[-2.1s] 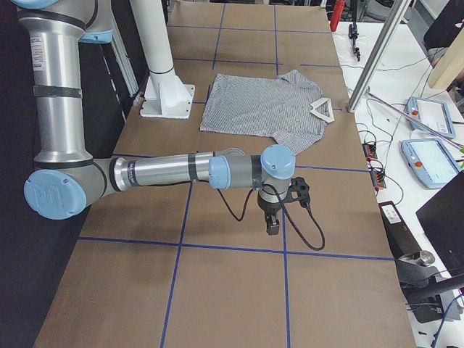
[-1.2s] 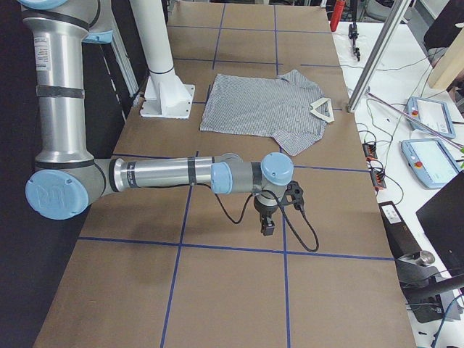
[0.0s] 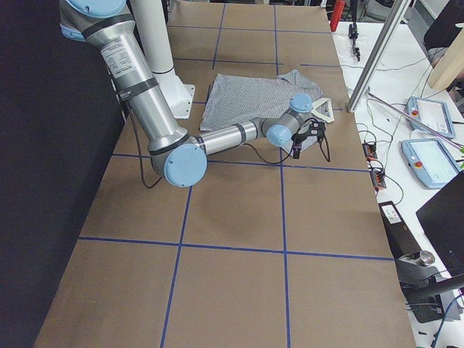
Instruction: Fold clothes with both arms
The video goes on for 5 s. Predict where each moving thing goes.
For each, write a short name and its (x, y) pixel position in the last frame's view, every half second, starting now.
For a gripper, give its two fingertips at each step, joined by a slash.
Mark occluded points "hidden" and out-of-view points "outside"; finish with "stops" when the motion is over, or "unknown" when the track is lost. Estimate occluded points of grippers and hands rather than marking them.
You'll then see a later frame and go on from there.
robot's left gripper: outside/(264, 1) outside/(265, 0) outside/(265, 1) outside/(265, 1) outside/(264, 0) outside/(264, 0) outside/(264, 0) outside/(266, 2) (281, 18)/(278, 22) (290, 41)/(290, 47) (294, 61)/(295, 67)
robot's right gripper: (297, 144)/(296, 160) (299, 144)/(296, 157) (296, 149)/(293, 159) (293, 154)/(293, 156) (295, 139)/(295, 139) (295, 119)/(295, 119) (301, 119)/(301, 119) (304, 113)/(301, 121) (304, 110)/(299, 124) (298, 119)/(292, 135) (290, 129)/(285, 146)

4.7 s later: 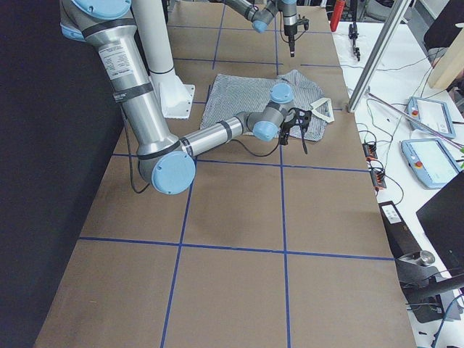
robot's left gripper: (292, 51)/(292, 57) (296, 65)/(296, 70) (296, 67)/(296, 72) (295, 69)/(295, 73) (295, 71)/(295, 73) (297, 72)/(297, 73) (302, 74)/(302, 74) (307, 83)/(307, 83) (304, 88)/(304, 88) (301, 81)/(301, 86) (280, 70)/(278, 73)
robot's right gripper: (292, 126)/(287, 142) (290, 128)/(285, 145) (290, 129)/(285, 146) (290, 130)/(286, 147) (290, 130)/(286, 147) (290, 129)/(286, 146) (291, 128)/(287, 145) (291, 129)/(287, 146) (290, 129)/(286, 147) (289, 120)/(284, 138) (268, 102)/(260, 117)

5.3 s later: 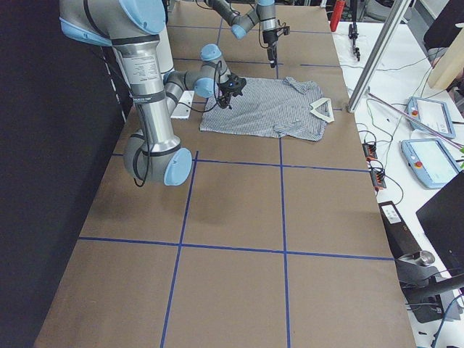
robot's left gripper: (276, 67)/(274, 69) (276, 66)/(274, 68) (276, 65)/(274, 67) (276, 65)/(274, 67) (276, 65)/(274, 67) (275, 64)/(274, 66) (258, 61)/(258, 63) (234, 68)/(235, 71) (225, 71)/(225, 76) (222, 73)/(223, 78) (221, 74)/(221, 78)
robot's right gripper: (246, 96)/(236, 110) (216, 111)/(205, 120) (209, 125)/(200, 132) (206, 127)/(198, 133) (201, 128)/(200, 129) (201, 126)/(201, 126) stops

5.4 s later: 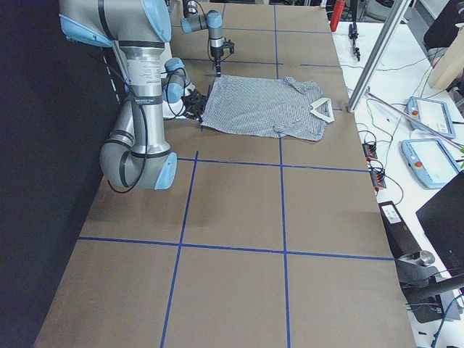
striped polo shirt: (265, 107) (261, 107) (258, 107) (257, 107) (263, 108) (273, 108) (281, 109) (283, 108) stops
robot's left gripper: (220, 75)/(220, 78) (220, 76)/(220, 78) (216, 76)/(217, 77) (204, 74)/(204, 74) (211, 72)/(211, 72) (245, 74)/(245, 74) (275, 70)/(276, 71) (289, 73)/(289, 73) (297, 72)/(297, 72) (299, 74)/(299, 74) (299, 75)/(300, 76)
robot's right gripper: (201, 122)/(201, 122) (201, 122)/(201, 122) (200, 124)/(200, 124) (193, 124)/(193, 124) (211, 117)/(211, 117) (252, 118)/(252, 118) (288, 126)/(288, 126) (305, 130)/(305, 130) (311, 130)/(311, 130) (311, 131)/(311, 131) (312, 127)/(308, 132)

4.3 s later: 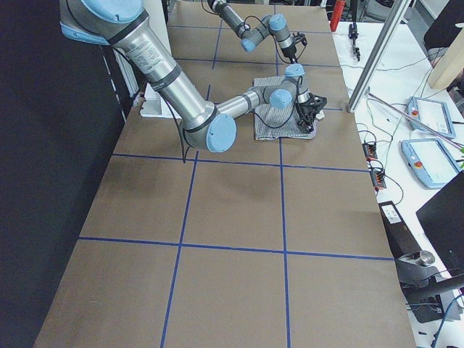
striped polo shirt: (286, 108) (286, 108) (286, 108) (286, 108) (286, 108) (286, 108) (282, 109) (264, 114) (245, 119) (233, 123) (232, 123)
robot's left gripper: (299, 73)/(299, 73) (299, 75)/(299, 75) (300, 73)/(301, 75) (300, 72)/(300, 74) (300, 72)/(300, 74) (300, 72)/(301, 74) (298, 70)/(299, 71) (298, 68)/(299, 70) (298, 68)/(298, 70) (296, 67)/(297, 68) (270, 67)/(271, 68)
robot's right gripper: (311, 131)/(311, 131) (311, 130)/(309, 133) (307, 121)/(302, 128) (279, 128)/(273, 135) (267, 130)/(259, 138) (263, 133)/(256, 140) (260, 136)/(258, 139) (257, 133)/(257, 133) (219, 122)/(219, 123) (184, 118)/(182, 120) (216, 110)/(206, 122)

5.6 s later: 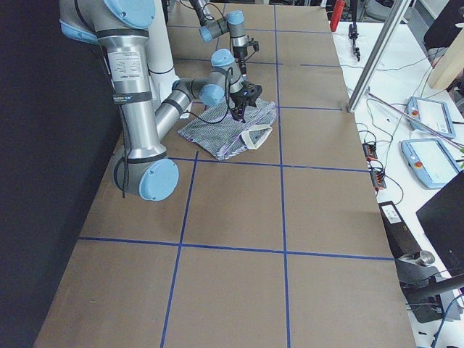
striped polo shirt: (231, 124) (231, 124) (231, 124) (231, 124) (231, 124) (237, 119) (252, 111) (269, 102) stops
robot's left gripper: (244, 80)/(245, 82) (239, 84)/(240, 87) (238, 86)/(238, 90) (237, 88)/(238, 90) (238, 87)/(238, 88) (251, 77)/(251, 77) (278, 75)/(278, 75) (307, 78)/(307, 78) (308, 77)/(309, 78) (301, 69)/(302, 71) (299, 67)/(300, 69)
robot's right gripper: (256, 108)/(246, 122) (260, 106)/(250, 121) (260, 107)/(250, 122) (260, 109)/(250, 123) (260, 108)/(250, 122) (263, 104)/(252, 117) (261, 93)/(251, 108) (260, 89)/(249, 104) (255, 87)/(246, 102) (250, 91)/(245, 104) (240, 96)/(240, 107)

